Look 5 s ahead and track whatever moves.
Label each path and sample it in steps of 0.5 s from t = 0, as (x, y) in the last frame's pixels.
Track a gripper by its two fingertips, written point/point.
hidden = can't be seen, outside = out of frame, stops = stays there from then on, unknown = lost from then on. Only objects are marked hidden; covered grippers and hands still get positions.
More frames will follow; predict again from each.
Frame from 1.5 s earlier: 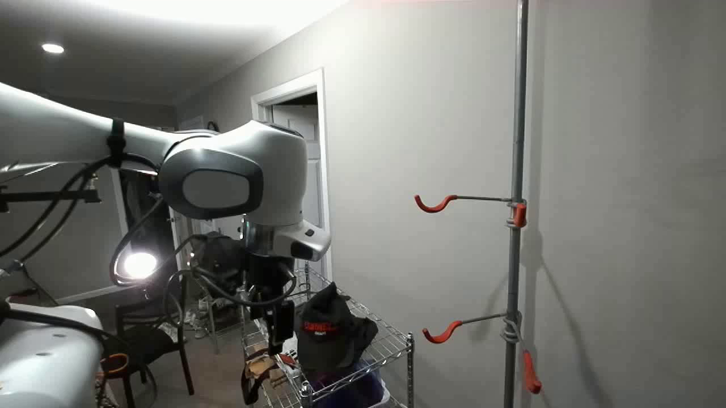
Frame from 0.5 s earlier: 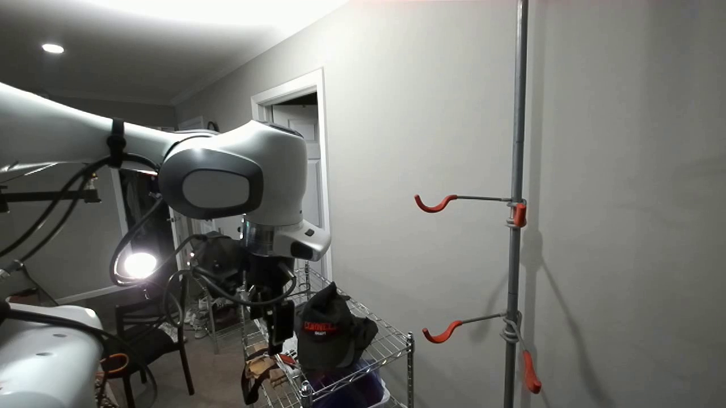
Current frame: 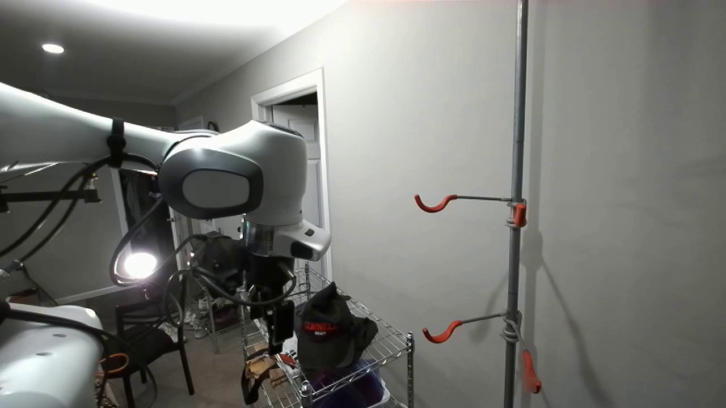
black cap with red lettering: (326, 330) (326, 330) (326, 330) (326, 330) (326, 330) (326, 330) (326, 330) (326, 330) (326, 330) (323, 322) (320, 308)
gripper: (274, 353)/(258, 321) (282, 326)/(261, 302) (280, 293)/(255, 281) (282, 281)/(257, 278) (295, 275)/(270, 272) (299, 278)/(274, 275) (313, 292)/(289, 287) (326, 301)/(304, 299) (324, 304)/(313, 303) (322, 301)/(320, 301) (322, 278)/(321, 278)

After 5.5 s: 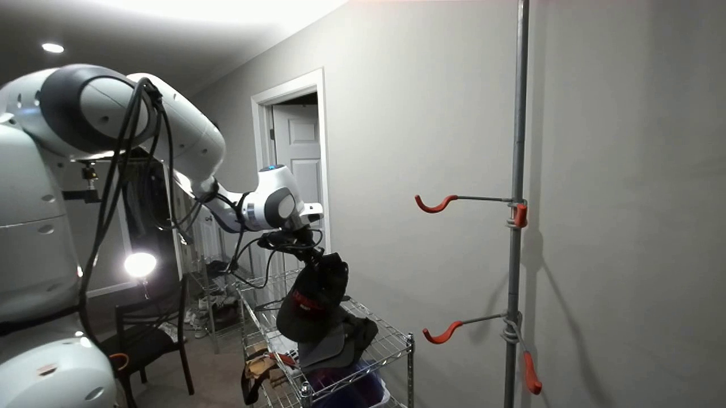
black cap with red lettering: (313, 299) (316, 313) (350, 335) (386, 354) (424, 364) (463, 374) (476, 377) (483, 376) (501, 370) (519, 383) (522, 394)
gripper: (316, 271)/(315, 270) (316, 281)/(315, 280) (338, 293)/(337, 293) (395, 324)/(393, 324) (453, 357)/(450, 355) (470, 355)/(467, 353) (474, 351)/(471, 350) (481, 346)/(478, 345) (500, 340)/(497, 340) (521, 361)/(518, 360) (518, 371)/(515, 370)

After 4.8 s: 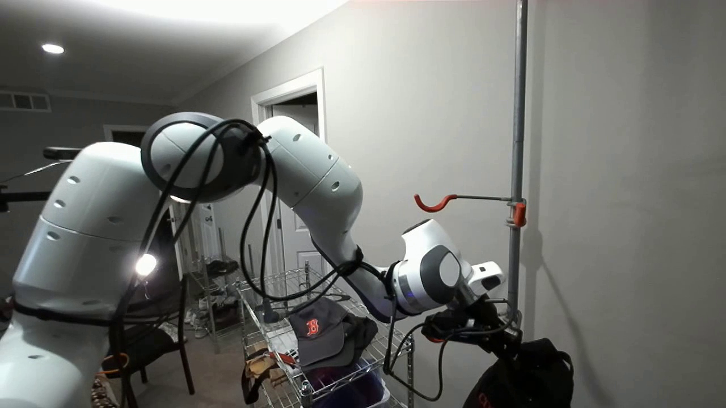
gripper: (518, 368)/(515, 368) (520, 371)/(515, 370) (532, 368)/(510, 363) (528, 360)/(493, 352) (480, 334)/(450, 327) (431, 328)/(405, 319) (375, 306)/(354, 299) (321, 280)/(301, 280) (320, 288)/(298, 288) (319, 302)/(295, 303) (316, 310)/(291, 312)

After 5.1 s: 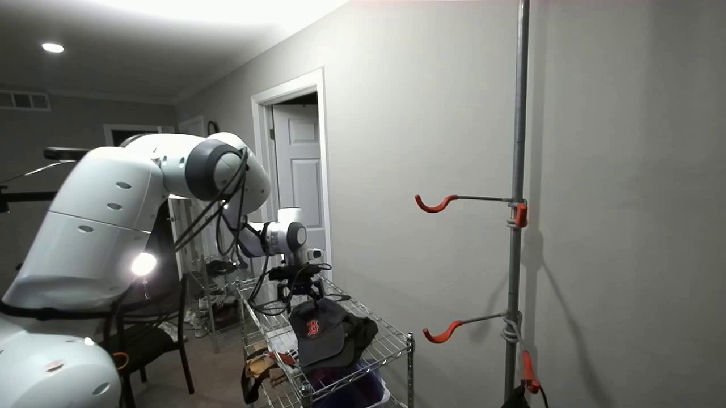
navy cap with red B logo: (322, 331) (322, 331) (324, 327) (327, 322) (333, 307) (342, 284) (362, 274) (392, 277) (441, 249) (484, 192) (533, 198)
gripper: (317, 311)/(292, 313) (324, 310)/(306, 314) (320, 313)/(314, 314) (321, 312)/(319, 313) (335, 277)/(334, 278) (341, 253)/(340, 253) (339, 250)/(338, 250) (367, 250)/(366, 251) (423, 220)/(422, 221) (468, 161)/(467, 162) (519, 165)/(517, 165)

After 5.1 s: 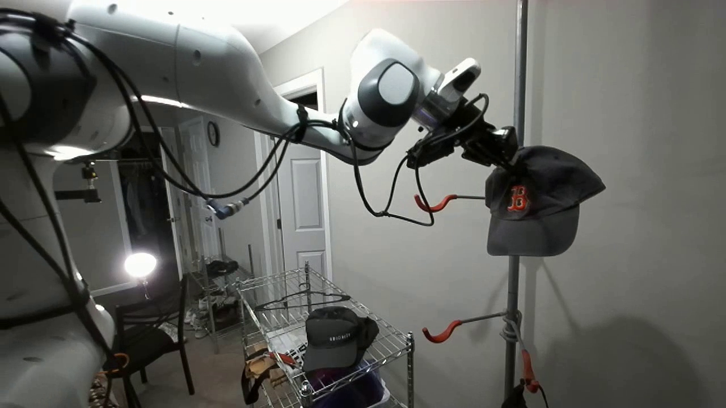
navy cap with red B logo: (540, 199) (535, 218) (530, 238) (526, 253) stops
gripper: (522, 173)/(520, 174) (520, 198)/(518, 198) (526, 194)/(513, 195) (527, 194)/(495, 197) (486, 202)/(450, 205) (423, 233)/(393, 237) (359, 262)/(334, 264) (331, 290)/(306, 289) (323, 315)/(297, 313) (307, 315)/(280, 317) (308, 310)/(281, 317)

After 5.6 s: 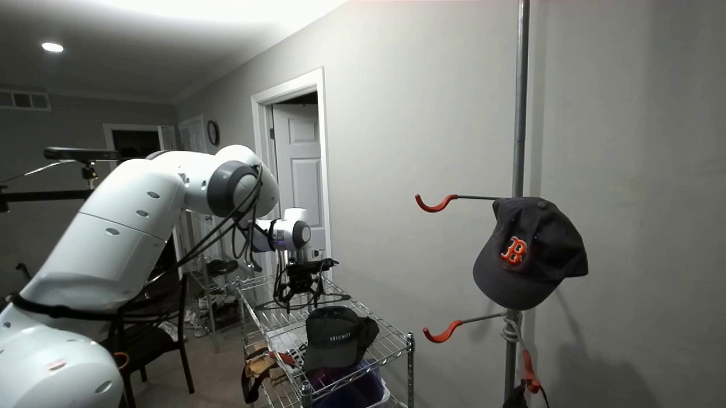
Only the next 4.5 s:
black mesh cap with white lettering: (337, 338) (337, 338) (337, 338) (336, 338) (340, 322) (348, 298) (364, 287) (382, 289) (390, 295) (396, 300)
gripper: (315, 308)/(290, 313) (316, 314)/(291, 316) (314, 321)/(301, 322) (309, 322)/(309, 322) (327, 297)/(326, 297) (348, 262)/(347, 262) (365, 255)/(364, 255) (381, 255)/(380, 255) (391, 257)/(390, 258) (393, 258)/(392, 258)

